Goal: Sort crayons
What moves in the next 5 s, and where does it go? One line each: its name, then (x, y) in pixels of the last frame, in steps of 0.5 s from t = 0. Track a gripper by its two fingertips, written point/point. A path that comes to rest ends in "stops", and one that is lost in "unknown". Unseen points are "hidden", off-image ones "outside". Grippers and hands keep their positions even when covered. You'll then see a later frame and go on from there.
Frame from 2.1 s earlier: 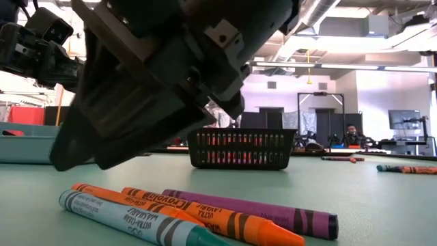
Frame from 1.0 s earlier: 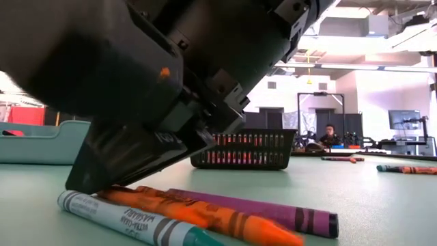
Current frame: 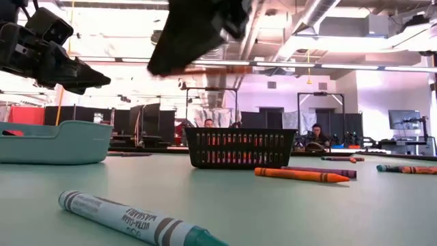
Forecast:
orange crayon: (205, 71) (218, 93) (230, 106) hidden hidden hidden hidden hidden hidden hidden hidden
orange crayon: (302, 176) (313, 172) (318, 171) stops
robot's left gripper: (108, 80)/(102, 77) (108, 80)/(102, 77) (108, 80)/(102, 77) (108, 80)/(102, 77) (108, 80)/(102, 77) (108, 80)/(102, 77) (108, 80)/(102, 77) (116, 71)/(114, 64) (142, 92)/(144, 90) (159, 102)/(162, 100) (153, 114)/(156, 112)
robot's right gripper: (157, 81)/(157, 81) (187, 94)/(187, 94) (212, 110)/(212, 110) (216, 112)/(216, 112) (221, 114)/(224, 115) (247, 97)/(247, 100) (277, 80)/(275, 84) (277, 58)/(273, 64) (279, 49)/(273, 53) (315, 3)/(304, 9) outside/(315, 1)

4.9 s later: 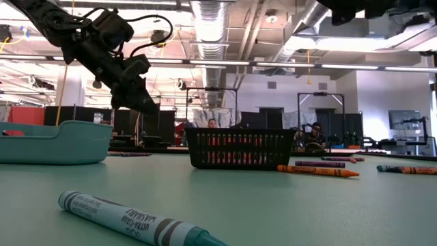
red crayon: (115, 154) (115, 154) (115, 154) (115, 154) (115, 154) (115, 154) (115, 154) (121, 148) (195, 119) (232, 114) hidden
robot's left gripper: (155, 113)/(157, 111) (144, 131)/(147, 130) (138, 144)/(141, 146) (114, 143)/(116, 145) (100, 144)/(101, 146) (100, 148)/(100, 150) (100, 155)/(99, 156) (113, 148)/(113, 149) (184, 128)/(184, 128) (230, 121)/(230, 121) (226, 120)/(226, 122)
robot's right gripper: outside (315, 24)/(310, 27) (312, 50)/(308, 52) (313, 58)/(308, 59) (314, 56)/(309, 58) (316, 55)/(310, 56) (316, 55)/(310, 56) (317, 56)/(311, 58) (317, 56)/(311, 58) (316, 59)/(311, 61) (311, 75)/(308, 75)

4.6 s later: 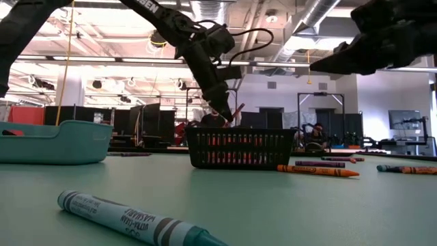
robot's left gripper: (230, 120)/(230, 121) (222, 119)/(223, 121) (187, 88)/(188, 88) (159, 77)/(159, 76) (142, 60)/(142, 58) (139, 56)/(139, 54) (131, 60)/(131, 58) (126, 87)/(127, 86) (120, 107)/(120, 107) stops
robot's right gripper: (314, 65)/(309, 66) (311, 80)/(309, 80) (317, 96)/(319, 96) (337, 127)/(337, 129) (327, 130)/(329, 130) (324, 136)/(326, 135) (348, 151)/(347, 149) (353, 153)/(349, 151) (338, 150)/(334, 148) (335, 158)/(330, 156) (342, 165)/(337, 164)

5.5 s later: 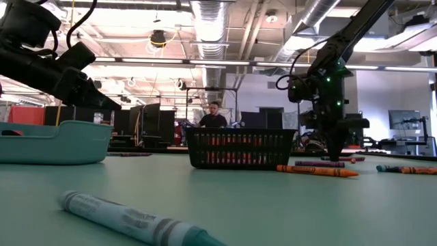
teal crayon: (139, 222) (118, 222) stops
purple crayon: (348, 159) (315, 137) (272, 97) (248, 112) hidden hidden hidden hidden hidden hidden hidden
robot's right gripper: (330, 161)/(330, 161) (302, 137)/(302, 137) (252, 64)/(252, 64) (227, 99)/(227, 99) (253, 102)/(248, 105) (343, 121)/(335, 123) (368, 151)/(362, 150) (392, 156)/(385, 155) (379, 152)/(371, 151) (385, 182)/(376, 178) (381, 172)/(380, 171)

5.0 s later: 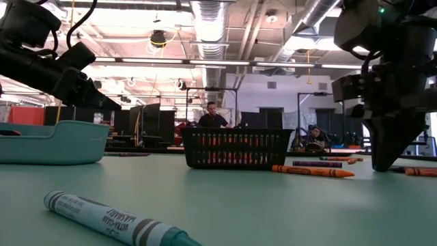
teal crayon: (401, 169) (373, 123) (196, 44) (97, 65) (81, 81) (85, 87) hidden hidden hidden hidden hidden
robot's right gripper: (381, 172)/(380, 171) (351, 130)/(351, 130) outside (78, 43)/(78, 43) (69, 46)/(69, 46) (71, 55)/(73, 56) (76, 58)/(80, 59) (149, 30)/(147, 35) (261, 21)/(254, 28) (302, 27)/(293, 34) (301, 24)/(292, 31)

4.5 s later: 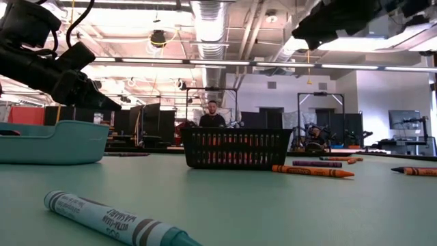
magenta crayon: (134, 154) (134, 154) (134, 154) (134, 154) (134, 154) (134, 154) (134, 154) (134, 154) (144, 148) (168, 133) (193, 118)
robot's left gripper: (120, 108)/(119, 108) (120, 106)/(121, 105) (122, 98)/(122, 95) (153, 77)/(153, 75) (154, 123)/(155, 123) (144, 145)/(145, 145) (141, 143)/(147, 145) (141, 153)/(147, 155) (133, 162)/(135, 163) (148, 155)/(149, 155) (207, 115)/(208, 114)
robot's right gripper: (302, 27)/(293, 34) (301, 24)/(292, 31) (308, 47)/(298, 52) (299, 60)/(290, 62) (321, 74)/(312, 73) (329, 49)/(323, 50) (328, 50)/(322, 52) (328, 50)/(322, 53) (328, 49)/(322, 51) (328, 49)/(322, 51) (328, 56)/(322, 58)

